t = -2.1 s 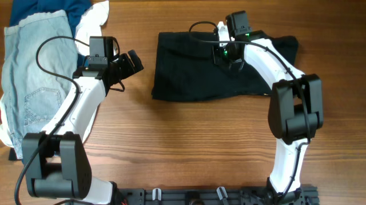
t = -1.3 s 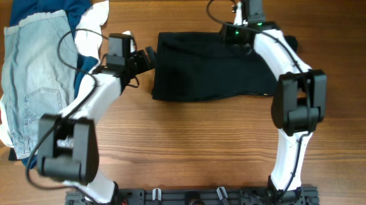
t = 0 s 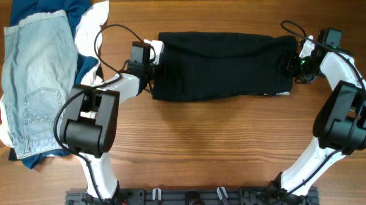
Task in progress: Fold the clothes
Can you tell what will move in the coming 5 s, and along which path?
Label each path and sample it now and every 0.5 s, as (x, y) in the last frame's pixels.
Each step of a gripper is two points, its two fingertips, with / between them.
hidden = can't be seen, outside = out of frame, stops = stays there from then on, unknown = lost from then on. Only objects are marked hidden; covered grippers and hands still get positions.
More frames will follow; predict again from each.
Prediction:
black shorts: (222, 66) (221, 66) (239, 66) (223, 71) (208, 79) (208, 76) (204, 79) (239, 68) (275, 57) (288, 50) (291, 42)
robot's left gripper: (165, 65)/(165, 65) (165, 66)/(165, 66) (161, 68)/(161, 68) (138, 68)/(138, 68) (135, 68)/(135, 68) (126, 69)/(126, 69) (119, 70)/(119, 70) (119, 71)/(120, 71) (119, 72)/(120, 72) stops
robot's right gripper: (276, 65)/(293, 74) (275, 71)/(275, 71) (285, 45)/(285, 45) (206, 64)/(207, 63) (174, 65)/(187, 62) (195, 61)/(205, 60) (186, 80)/(198, 79) (262, 39)/(278, 48) (280, 33)/(301, 43) (257, 61)/(279, 59) (257, 41)/(275, 49)

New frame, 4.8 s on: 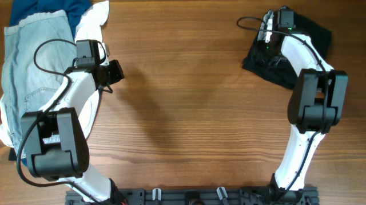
black shorts: (288, 50) (297, 30) (295, 29) stops
robot's left gripper: (120, 74)/(120, 74) (120, 74)/(120, 74) (120, 74)/(120, 74) (118, 76)/(122, 74) (118, 79)/(125, 76) (117, 79)/(126, 76) (112, 81)/(131, 73) stops
robot's right gripper: (254, 55)/(274, 56) (268, 10)/(279, 28) outside/(300, 14) (278, 31)/(303, 31) (280, 39)/(301, 48) (281, 26)/(296, 44) (281, 17)/(295, 35) outside/(316, 0) (285, 29)/(320, 28) (259, 82)/(290, 76) (254, 105)/(282, 103)

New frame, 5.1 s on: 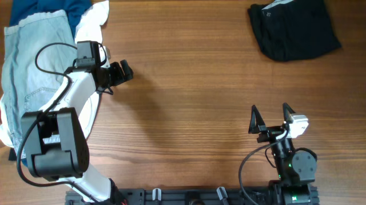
robot's left gripper: (111, 82)/(133, 72) (111, 82)/(133, 72) (109, 79)/(131, 70) (83, 74)/(115, 73) (93, 102)/(124, 105) (88, 102)/(122, 106) (95, 103)/(126, 107) (100, 107)/(130, 111) stops

